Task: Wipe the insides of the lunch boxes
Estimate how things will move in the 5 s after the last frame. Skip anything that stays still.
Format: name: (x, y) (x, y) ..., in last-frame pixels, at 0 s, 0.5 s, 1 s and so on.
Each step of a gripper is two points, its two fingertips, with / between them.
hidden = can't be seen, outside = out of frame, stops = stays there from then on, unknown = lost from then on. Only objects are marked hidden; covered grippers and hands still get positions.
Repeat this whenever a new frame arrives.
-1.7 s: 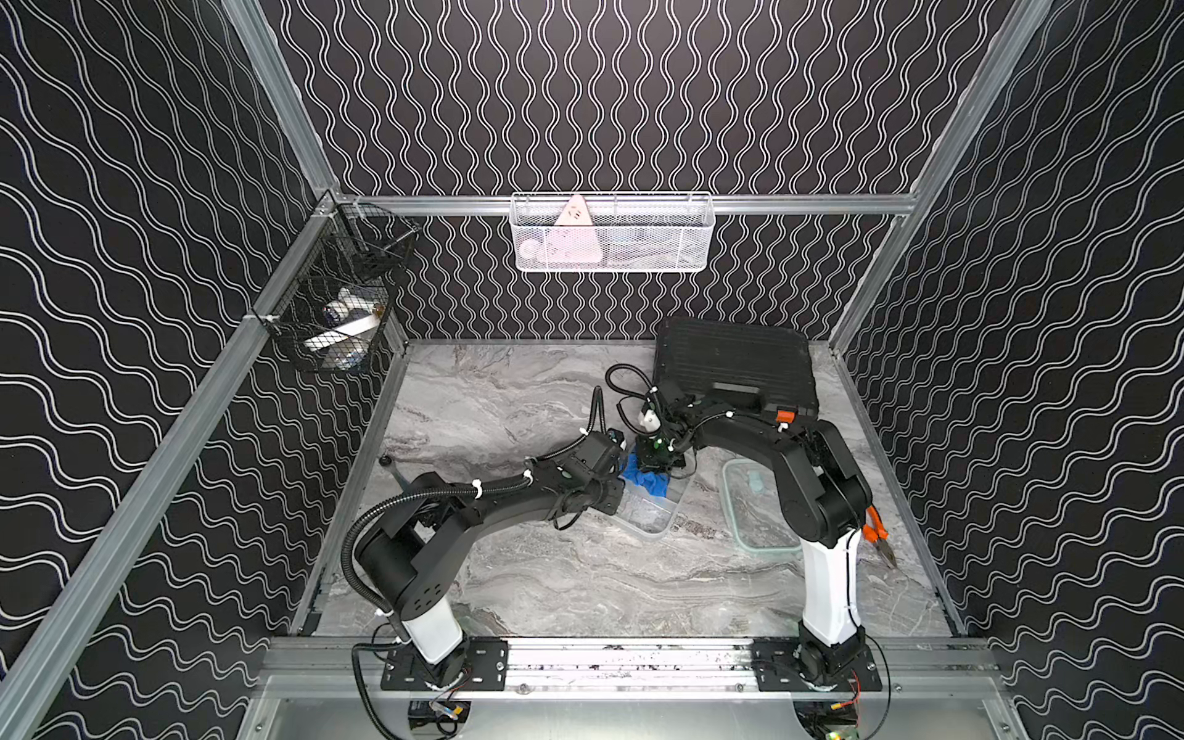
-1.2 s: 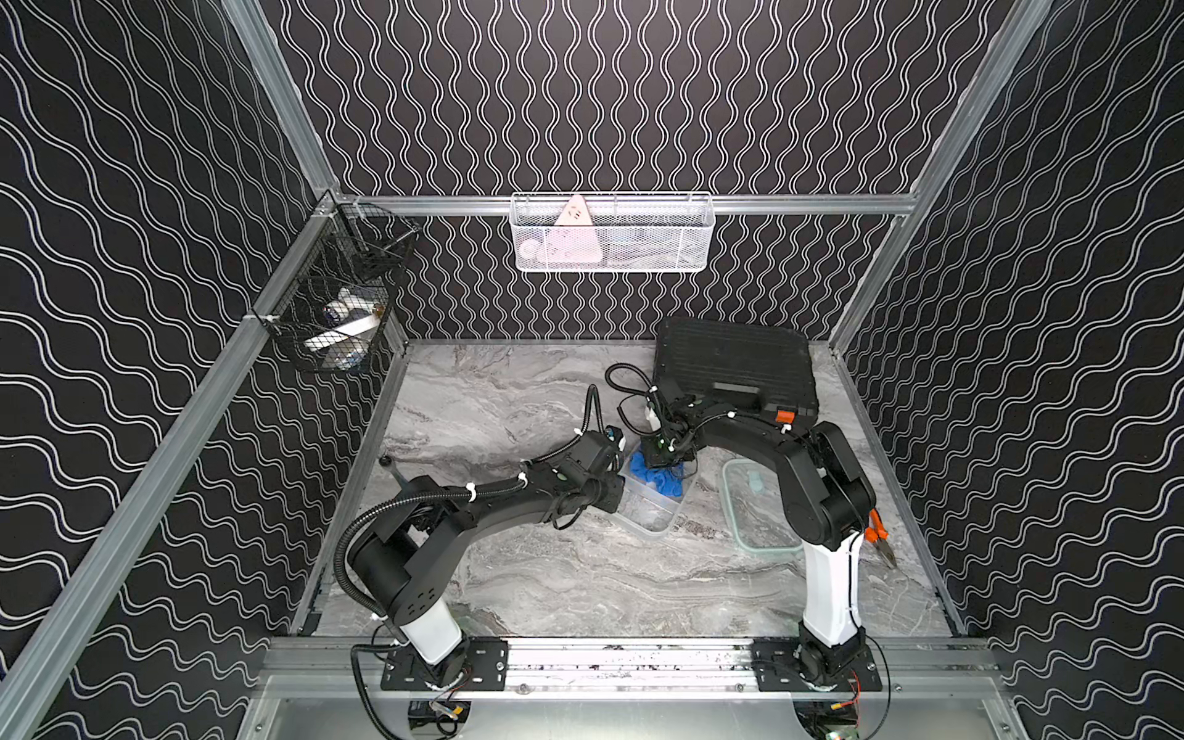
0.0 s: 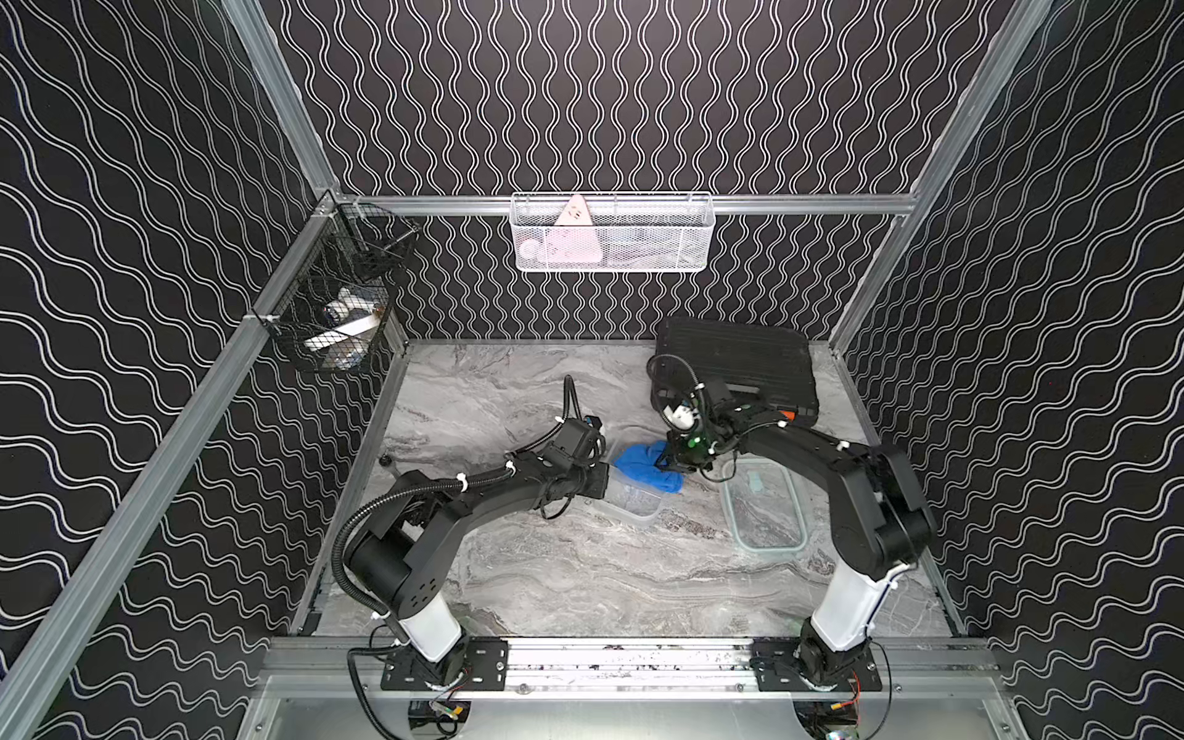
blue cloth: (648, 466) (661, 456) (659, 464) (650, 482) (643, 497) (637, 503) stops
robot's left gripper: (599, 477)/(602, 478) (589, 465)/(610, 468) (604, 442)/(624, 446) (608, 446)/(623, 451) (614, 453)/(617, 454) stops
robot's right gripper: (655, 467)/(656, 468) (662, 443)/(664, 443) (660, 440)/(662, 440) (643, 470)/(645, 470) (638, 498)/(640, 498) (641, 509)/(643, 509) (614, 516)/(616, 516) (613, 502)/(615, 502) (630, 508)/(631, 508) (656, 488)/(658, 488) (634, 515)/(636, 515)

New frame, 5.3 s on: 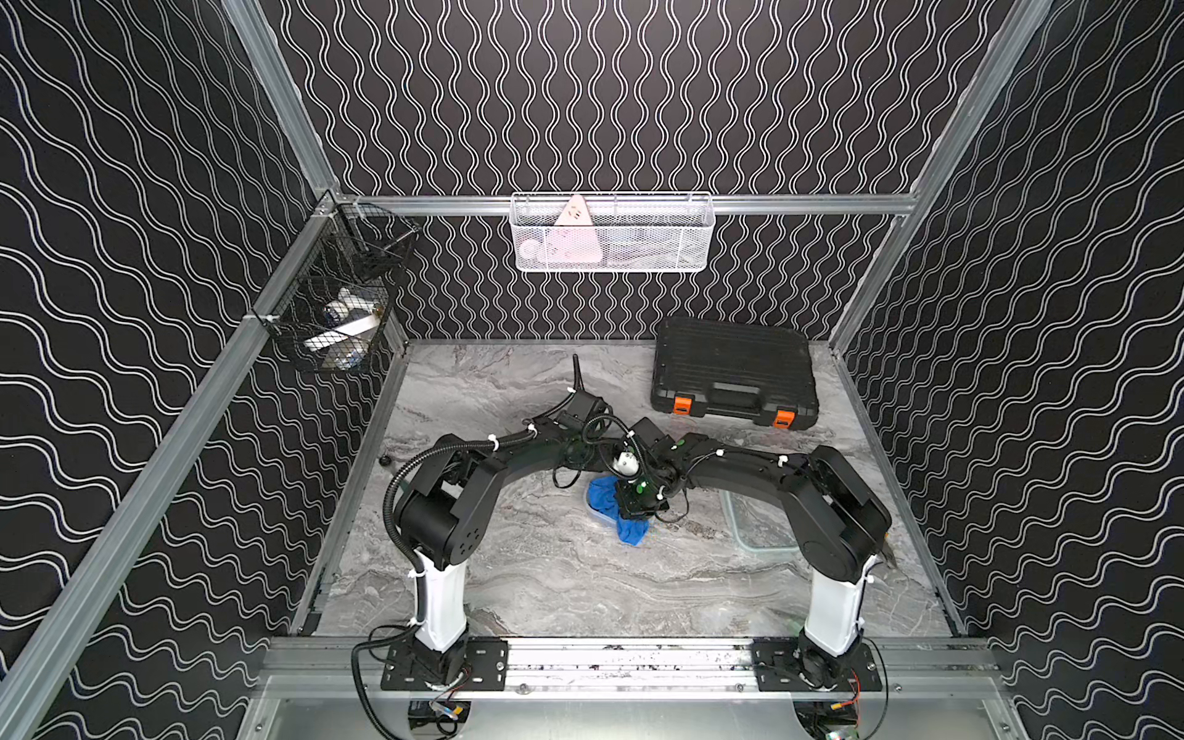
blue cloth: (620, 507) (612, 505) (623, 501) (658, 463) (683, 440) (691, 464) (696, 481) (696, 484) (682, 486) stops
robot's left gripper: (604, 460)/(607, 460) (603, 461)/(606, 461) (599, 458)/(602, 458) (591, 458)/(595, 458) (587, 459)/(590, 459) (586, 459)/(589, 460) (562, 456)/(599, 459) (557, 451)/(599, 455) (552, 451)/(594, 453) (540, 448)/(583, 450) (495, 448)/(541, 446)
robot's right gripper: (613, 521)/(615, 521) (593, 513)/(594, 513) (615, 497)/(616, 497) (667, 446)/(668, 447) (694, 415)/(695, 415) (696, 440)/(699, 442) (688, 443)/(723, 457) (675, 445)/(701, 459) (645, 442)/(666, 452) (685, 442)/(722, 455) (734, 449)/(780, 457)

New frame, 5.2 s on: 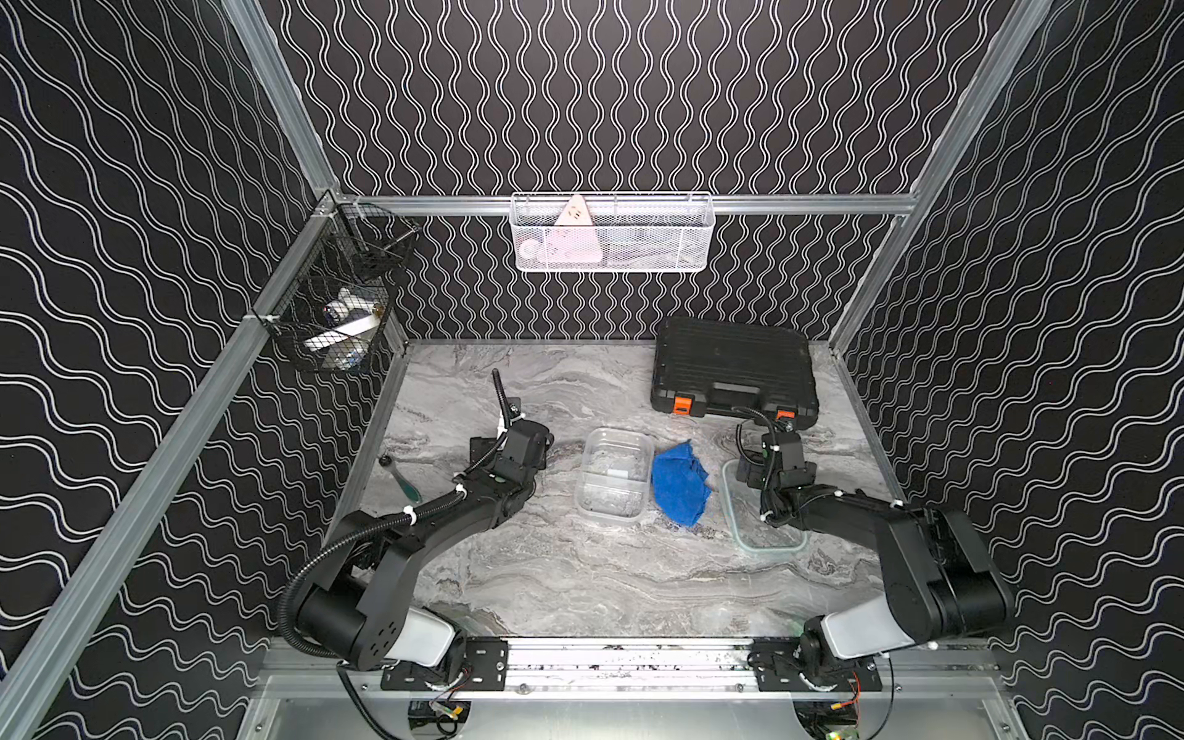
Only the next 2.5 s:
robot's right gripper: (749, 458)/(795, 467) (774, 437)/(819, 451) stops

